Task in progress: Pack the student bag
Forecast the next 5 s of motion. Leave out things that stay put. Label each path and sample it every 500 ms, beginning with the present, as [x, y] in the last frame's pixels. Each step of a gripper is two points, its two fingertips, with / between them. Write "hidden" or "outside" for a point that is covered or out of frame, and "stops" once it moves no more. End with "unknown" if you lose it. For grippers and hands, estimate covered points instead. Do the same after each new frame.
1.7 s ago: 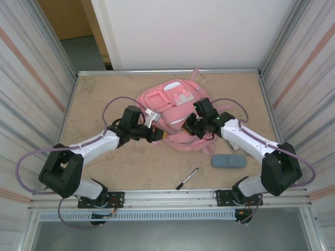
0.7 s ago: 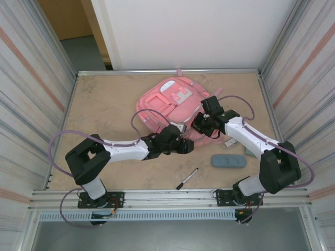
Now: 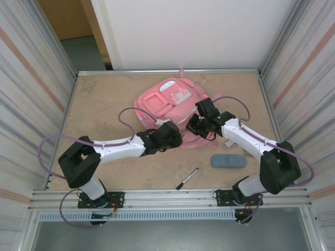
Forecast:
robot's left gripper: [173, 138]/[179, 137] [169, 139]/[173, 138] [167, 137]/[170, 137] [166, 135]/[166, 135] [164, 136]/[170, 140] [167, 133]/[172, 137] [173, 137]/[173, 137] [161, 132]/[161, 132] [149, 124]/[150, 124] [129, 120]/[135, 118] [164, 125]/[174, 136]
robot's right gripper: [187, 129]/[188, 129] [187, 129]/[188, 129] [187, 129]/[188, 129] [187, 129]/[188, 130] [187, 129]/[188, 129] [187, 129]/[188, 130] [187, 130]/[187, 130] [187, 130]/[187, 130] [182, 129]/[182, 129] [175, 128]/[185, 135] [211, 125]/[222, 136]

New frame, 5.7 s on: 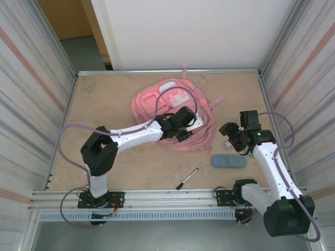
blue glasses case: [229, 161] [229, 161] [229, 161] [229, 161] [229, 161] [229, 161] [221, 156] [195, 131] [177, 127] [175, 128] [175, 129]
robot's left gripper: [185, 124]/[188, 129] [184, 121]/[189, 129] [184, 121]/[190, 132] [184, 122]/[186, 126] [174, 108]/[175, 109] [172, 107]/[172, 108] [169, 107]/[170, 108] [168, 106]/[169, 107] [169, 105]/[169, 105] [169, 104]/[170, 104] [172, 105]/[173, 105]
robot's right gripper: [222, 131]/[231, 141] [217, 132]/[226, 143] [218, 132]/[227, 143] [219, 131]/[228, 143] [220, 138]/[231, 153] [221, 155]/[230, 171] [215, 155]/[221, 165] [189, 125]/[195, 137] [172, 116]/[180, 128] [168, 122]/[178, 135] [167, 127]/[176, 137]

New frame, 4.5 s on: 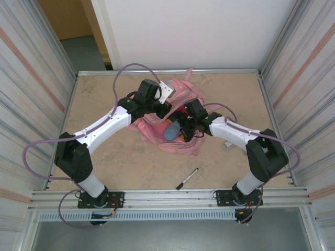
blue glasses case: [175, 128] [175, 129] [170, 124] [168, 120] [167, 117] hidden hidden hidden hidden hidden hidden
robot's left gripper: [169, 104]/[170, 104] [172, 105]/[172, 105] [169, 101]/[170, 102] [165, 99]/[166, 99] [166, 98]/[167, 99] [164, 98]/[165, 99] [163, 99]/[163, 99] [163, 99]/[164, 99] [162, 100]/[163, 101] [162, 103]/[163, 104] [161, 107]/[161, 107]
robot's right gripper: [168, 122]/[178, 135] [167, 127]/[176, 137] [163, 120]/[170, 129] [159, 115]/[164, 124] [161, 111]/[167, 119] [155, 109]/[162, 118] [160, 112]/[164, 117] [154, 109]/[157, 111] [158, 112]/[161, 114] [181, 130]/[187, 132] [248, 135]/[251, 144]

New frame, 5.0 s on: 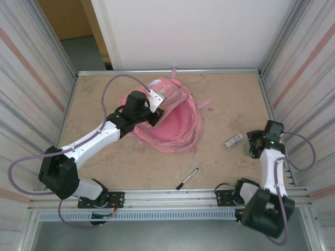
pink backpack: [162, 115] [162, 115] [162, 116] [161, 117] [161, 117] [161, 117] [161, 117] [161, 118] [159, 118] [157, 119] [156, 120]
green wallet: [256, 149] [246, 138] [226, 133] [217, 132] [217, 132] [214, 128] [212, 125] [210, 124] [207, 123] [203, 123] [201, 123]
small white labelled box: [233, 141] [230, 141] [225, 143] [222, 145] stops
robot's left gripper: [161, 107]/[161, 107] [162, 108]/[163, 109] [160, 110]/[161, 110] [158, 111]/[159, 112] [158, 112]/[159, 112] [158, 112]/[158, 112] [157, 112]/[158, 113] stops
robot's right gripper: [249, 135]/[252, 145] [252, 138]/[253, 145] [222, 127]/[226, 132] [213, 130]/[222, 135] [221, 130]/[229, 136] [217, 127]/[225, 130] [209, 117]/[218, 121] [211, 123]/[219, 129] [207, 123]/[213, 127] [203, 120]/[208, 124] [202, 124]/[205, 127]

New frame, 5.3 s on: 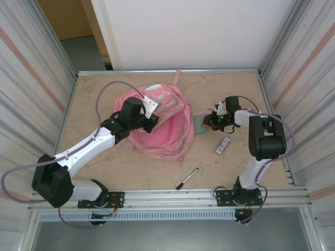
pink backpack: [155, 120] [154, 121] [152, 123] [153, 123] [156, 123] [159, 123] [154, 122] [155, 122] [160, 121] [164, 119] [160, 117]
green wallet: [200, 124] [196, 126] [185, 127] [186, 122] hidden hidden hidden hidden hidden hidden hidden
robot's left gripper: [156, 115]/[157, 115] [157, 113]/[157, 113] [156, 110]/[156, 110] [154, 109]/[155, 109] [158, 108]/[159, 108] [161, 107]/[161, 107] [157, 105]/[158, 105] [157, 105]/[157, 105] [159, 106]/[160, 106] [161, 108]/[161, 109] [146, 108]/[158, 111]
robot's right gripper: [202, 124]/[204, 125] [209, 124]/[210, 125] [185, 127]/[186, 128] [193, 120]/[194, 120] [174, 119]/[175, 120] [163, 114]/[164, 115] [152, 112]/[153, 114] [156, 112]/[160, 117] [181, 117]/[187, 123] [207, 126]/[215, 132] [195, 133]/[205, 134]

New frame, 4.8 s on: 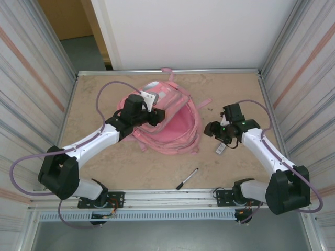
pink backpack: [161, 117] [160, 116] [160, 116] [157, 113] [155, 112] [155, 111] [156, 109] [156, 109] [157, 110] stops
robot's left gripper: [157, 108]/[163, 110] [124, 113]/[136, 111] [136, 123]/[137, 123] [141, 133]/[144, 131] [124, 138]/[129, 132] [122, 136]/[130, 128] [125, 134]/[132, 125] [124, 134]/[130, 125] [125, 133]/[130, 125] [135, 130]/[141, 123] [137, 129]/[141, 125]
robot's right gripper: [205, 133]/[215, 137] [185, 132]/[195, 132] [178, 137]/[188, 137] [183, 115]/[191, 116] [181, 116]/[190, 116] [146, 138]/[151, 137] [147, 138]/[152, 137] [150, 134]/[153, 134] stops

